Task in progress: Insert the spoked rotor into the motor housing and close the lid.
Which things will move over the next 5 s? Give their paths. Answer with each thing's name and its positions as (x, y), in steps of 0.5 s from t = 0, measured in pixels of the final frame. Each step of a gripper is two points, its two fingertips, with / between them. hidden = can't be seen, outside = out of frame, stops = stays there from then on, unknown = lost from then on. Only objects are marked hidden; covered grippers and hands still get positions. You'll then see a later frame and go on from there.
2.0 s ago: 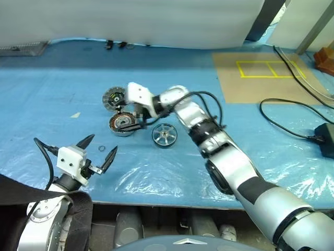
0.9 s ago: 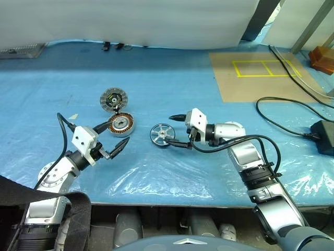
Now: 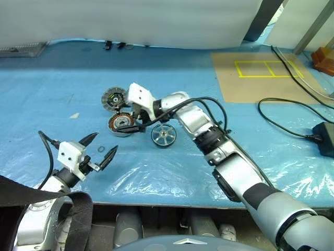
motor housing with copper coils: (122, 124) (120, 124) (121, 123) (121, 123) (121, 123) (121, 123) (121, 123) (119, 131) (124, 127) (122, 131) (117, 140)
round gray motor lid: (115, 99) (113, 100) (113, 99) (113, 99) (113, 99) (113, 99) (113, 99) (105, 109) (108, 107) (109, 109) (103, 118)
left gripper: (98, 133)/(117, 145) (92, 138)/(115, 149) (91, 141)/(114, 151) (92, 141)/(115, 152) (94, 142)/(117, 153) (96, 142)/(118, 153) (96, 141)/(118, 152) (97, 141)/(119, 152) (97, 142)/(118, 153) (77, 149)/(102, 159) (77, 164)/(102, 175)
right gripper: (116, 105)/(114, 130) (118, 117)/(122, 138) (120, 119)/(125, 139) (120, 117)/(125, 137) (121, 117)/(124, 136) (122, 118)/(125, 137) (123, 118)/(126, 137) (121, 125)/(126, 144) (124, 121)/(128, 139) (122, 125)/(126, 143) (118, 133)/(123, 151)

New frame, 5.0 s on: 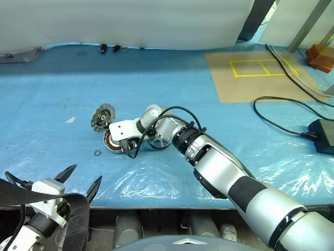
motor housing with copper coils: (117, 140) (112, 154) (118, 149) (124, 145) (131, 142) stops
round gray motor lid: (103, 118) (96, 133) (102, 128) (108, 124) (114, 121) (113, 124) stops
small ring washer: (97, 153) (97, 154) (100, 151) (103, 149) (102, 152) (100, 152) (100, 152) stops
left gripper: (77, 164)/(102, 175) (86, 154)/(110, 166) (88, 153)/(111, 166) (90, 153)/(112, 166) (92, 151)/(114, 163) (93, 149)/(114, 162) (89, 145)/(110, 154) (85, 146)/(107, 150) (89, 147)/(109, 151) (92, 148)/(106, 150) (92, 149)/(102, 151)
right gripper: (118, 133)/(123, 151) (114, 146)/(120, 164) (119, 141)/(124, 159) (125, 137)/(129, 155) (131, 134)/(137, 152) (128, 134)/(135, 156) (125, 122)/(128, 141) (145, 113)/(141, 127) (147, 114)/(144, 128) stops

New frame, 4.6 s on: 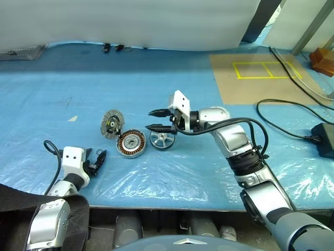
small ring washer: (100, 152) (97, 152) (95, 152) (97, 154) (106, 157) (122, 153) (130, 142) stops
left gripper: (92, 148)/(106, 150) (92, 150)/(102, 151) (93, 151)/(98, 152) (96, 153)/(101, 153) (104, 155)/(109, 157) (120, 150)/(125, 154) (129, 140)/(133, 143) (130, 138)/(135, 142) (130, 139)/(136, 143) (129, 138)/(137, 144) (128, 137)/(137, 143)
right gripper: (148, 114)/(145, 127) (149, 114)/(146, 127) (150, 114)/(147, 127) (150, 114)/(147, 127) (155, 119)/(152, 132) (160, 129)/(160, 142) (159, 131)/(160, 145) stops

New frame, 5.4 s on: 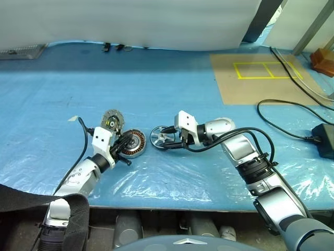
left gripper: (130, 133)/(133, 136) (134, 137)/(136, 139) (135, 141)/(137, 143) (127, 139)/(129, 141) (129, 137)/(131, 139) (128, 138)/(130, 140) (124, 142)/(126, 144) (120, 149)/(123, 150) (122, 149)/(124, 151) stops
right gripper: (160, 132)/(160, 146) (160, 131)/(160, 145) (159, 132)/(160, 145) (158, 131)/(158, 145) (156, 129)/(156, 143) (155, 126)/(153, 139) (155, 123)/(153, 136) (165, 126)/(163, 137) (166, 129)/(165, 140) (164, 131)/(163, 140) (163, 129)/(161, 137)

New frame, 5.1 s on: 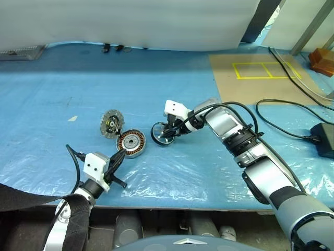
spoked rotor: (163, 134) (153, 134) (141, 135) (132, 136) (133, 138) (132, 139) (131, 140) stops
left gripper: (124, 149)/(126, 150) (121, 150)/(123, 152) (118, 152)/(120, 154) (115, 154)/(117, 155) (116, 153)/(118, 155) (116, 152)/(118, 154) (116, 152)/(119, 153) (117, 151)/(119, 153) (116, 150)/(119, 152) (115, 149)/(117, 151) (114, 150)/(116, 151)
right gripper: (163, 129)/(160, 136) (154, 129)/(151, 137) (142, 130)/(140, 138) (133, 130)/(131, 139) (134, 132)/(132, 141) (134, 131)/(132, 144) (132, 130)/(131, 146) (129, 135)/(127, 143) (127, 136)/(125, 140) (123, 128)/(122, 131) (121, 132)/(120, 135)

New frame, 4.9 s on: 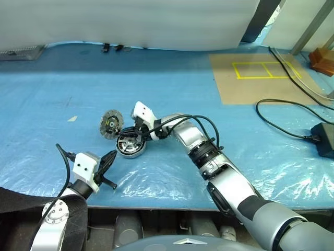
round gray motor lid: (112, 124) (112, 124) (117, 125) (121, 125) (132, 133) (134, 139) (132, 139) (130, 140) (128, 141) (127, 143) (127, 143)
left gripper: (115, 150)/(117, 152) (110, 149)/(112, 151) (118, 136)/(120, 138) (126, 123)/(128, 125) (137, 123)/(139, 125) (135, 137)/(136, 140) (121, 141)/(122, 144) (113, 150)/(115, 152) (109, 152)/(111, 154) stops
right gripper: (120, 131)/(119, 134) (124, 136)/(123, 139) (136, 138)/(135, 141) (148, 140)/(147, 143) (154, 136)/(153, 139) (143, 122)/(140, 128) (135, 120)/(130, 132) (129, 127)/(126, 143) (126, 129)/(122, 145) (125, 132)/(120, 148) (124, 132)/(120, 149)

